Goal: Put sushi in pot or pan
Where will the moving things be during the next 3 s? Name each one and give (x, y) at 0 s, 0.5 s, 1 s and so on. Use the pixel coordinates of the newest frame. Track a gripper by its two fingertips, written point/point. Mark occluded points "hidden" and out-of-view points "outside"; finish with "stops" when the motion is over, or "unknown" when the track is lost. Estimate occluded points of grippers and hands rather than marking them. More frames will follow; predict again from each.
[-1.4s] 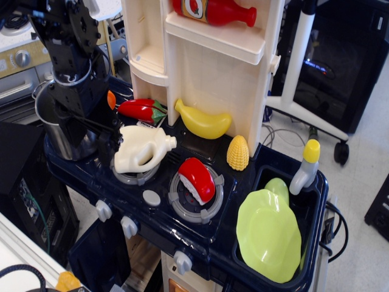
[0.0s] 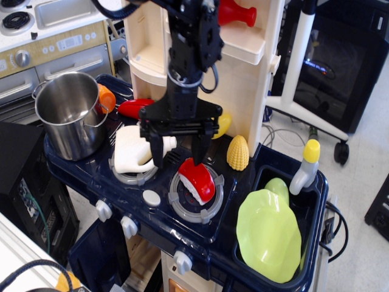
red and white sushi: (196, 181) (196, 185) (195, 188) (182, 185) (112, 102) (77, 79) (60, 77)
black robot gripper: (158, 167)/(197, 165) (166, 177)/(201, 174) (174, 187)/(206, 182) (167, 189)/(196, 182) (97, 107)/(128, 108) (65, 82)/(93, 88) (47, 80)/(77, 87)

